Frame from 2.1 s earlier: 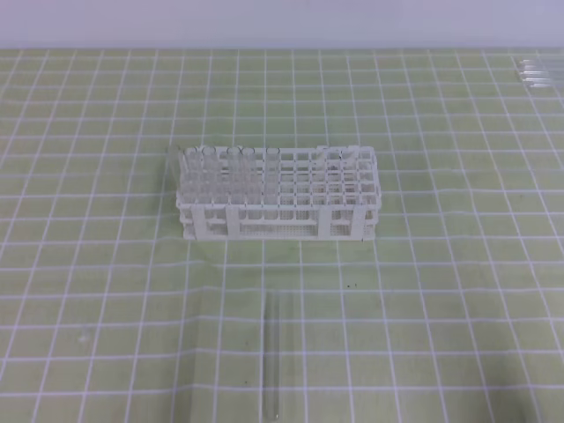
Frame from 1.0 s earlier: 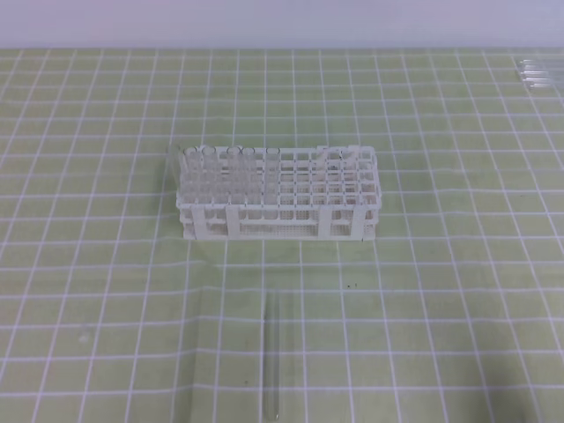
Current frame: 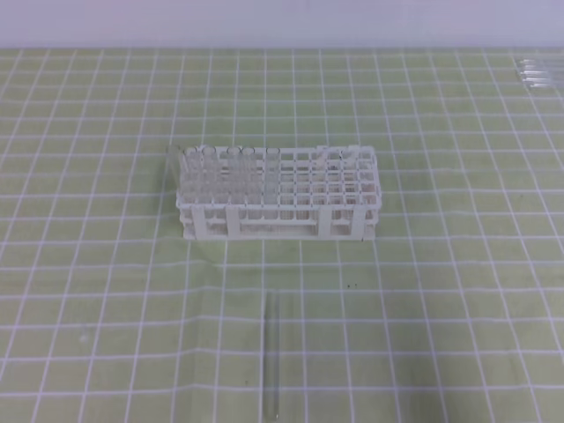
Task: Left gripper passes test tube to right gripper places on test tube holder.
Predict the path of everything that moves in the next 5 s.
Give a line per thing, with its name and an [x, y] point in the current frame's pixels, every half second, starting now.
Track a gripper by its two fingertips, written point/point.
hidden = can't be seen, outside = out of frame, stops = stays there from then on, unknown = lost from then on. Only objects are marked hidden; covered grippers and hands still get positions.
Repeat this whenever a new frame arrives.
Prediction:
clear glass test tube: [271, 356] [271, 356] [271, 356] [271, 356] [271, 356] [271, 356] [271, 356] [272, 355] [272, 354] [275, 345] [284, 301]
left gripper: outside [72, 310]/[77, 324] [186, 312]/[188, 328] [267, 328]/[278, 354] [273, 330]/[287, 359] [270, 332]/[300, 360] [261, 339]/[301, 361] [258, 348]/[291, 362] [265, 351]/[281, 359] [267, 345]/[280, 352] [266, 318]/[278, 327]

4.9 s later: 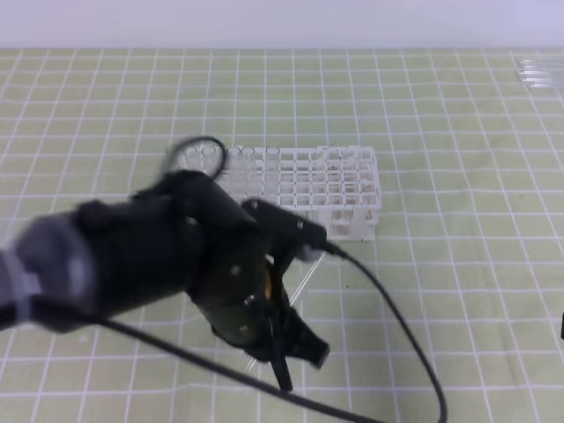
clear glass test tube: [287, 310] [269, 262] [247, 241] [241, 236] [247, 227] [255, 215] [263, 203] [262, 212] [259, 225] [251, 225] [248, 221]
left gripper: [271, 323]/[282, 330] [249, 300]/[264, 313] [235, 291]/[254, 305] [234, 287]/[254, 301] [240, 275]/[261, 289] [249, 259]/[269, 274] [257, 243]/[278, 258] [255, 251]/[276, 266] [251, 265]/[273, 281] [246, 268]/[269, 284] [245, 264]/[273, 284]
right gripper: outside [561, 231]/[562, 210] [526, 200]/[532, 176] [400, 188]/[408, 167] [316, 197]/[336, 172] [291, 201]/[329, 167] [265, 205]/[323, 162] [240, 200]/[303, 158] [214, 193]/[279, 153] [196, 189]/[261, 151] [196, 171]/[263, 135]

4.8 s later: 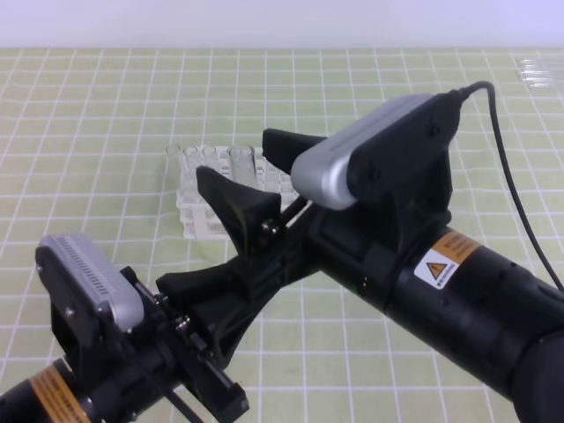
clear glass test tube: [248, 221] [248, 221] [251, 227] [254, 233] [255, 233] [257, 234] [271, 228] [310, 241] [310, 241] [310, 242] [319, 224]
left gripper: [245, 264]/[272, 283] [245, 264]/[273, 285] [246, 271]/[275, 290] [247, 277]/[276, 295] [246, 269]/[279, 295] [246, 261]/[282, 295] [248, 259]/[283, 297] [166, 294]/[178, 315] [56, 366]/[74, 390] [103, 402]/[117, 418] [113, 417]/[125, 421]
right gripper: [198, 174]/[264, 137] [193, 167]/[260, 132] [198, 174]/[247, 148] [204, 181]/[234, 163] [206, 179]/[233, 164] [208, 177]/[231, 165] [221, 162]/[242, 150] [262, 170]/[283, 159] [262, 171]/[283, 160] [261, 172]/[282, 160] [272, 152]/[293, 140]

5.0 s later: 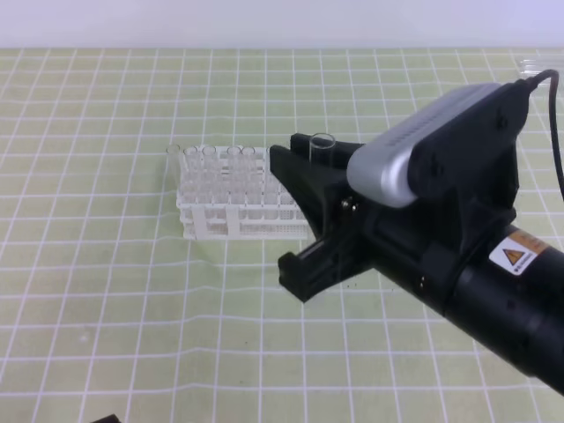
clear glass test tube: [319, 224] [340, 182] [352, 174] [336, 154] [320, 133] [304, 112] [302, 135] [291, 144] [284, 150] stops
right gripper: [272, 152]/[293, 140] [307, 109]/[329, 100] [324, 106]/[347, 98] [309, 88]/[331, 80] [294, 69]/[314, 62] [279, 51]/[298, 44] [281, 78]/[299, 71] [270, 89]/[288, 83] [264, 97]/[281, 92] [272, 101]/[289, 97] [270, 100]/[286, 96]

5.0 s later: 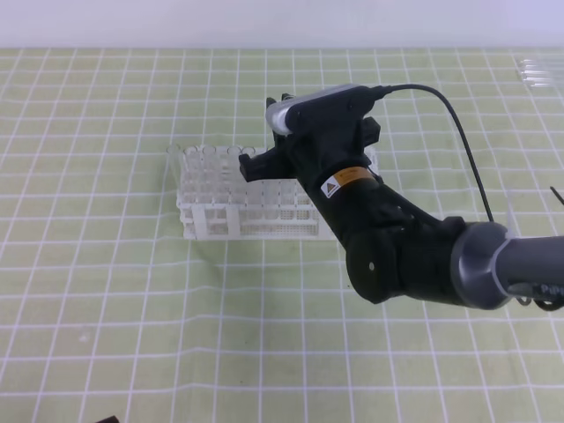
clear glass test tube: [286, 152] [286, 152] [286, 152] [286, 155] [286, 157] [285, 158] [285, 174] [285, 182] stops
right gripper: [270, 100]/[286, 96] [269, 100]/[286, 95] [269, 99]/[286, 94] [268, 102]/[284, 97] [267, 105]/[283, 100] [267, 106]/[283, 100] [265, 109]/[288, 102] [278, 95]/[304, 86] [338, 103]/[357, 90] [395, 197]/[407, 183] [424, 298]/[433, 285]

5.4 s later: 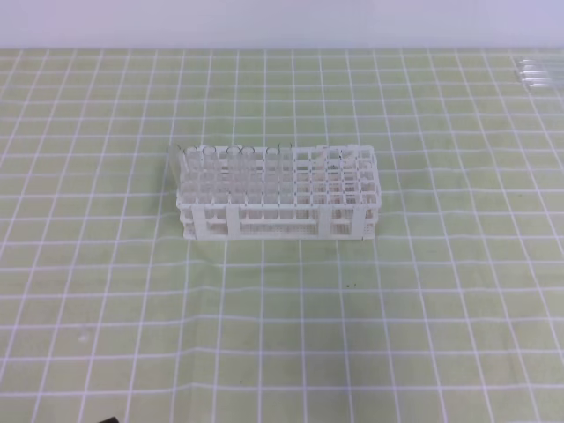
left gripper: [113, 419]/[125, 421] [113, 419]/[125, 421] [113, 420]/[125, 421] [113, 420]/[125, 421] [113, 420]/[125, 421] [112, 420]/[125, 421] [94, 384]/[105, 396] outside outside outside outside

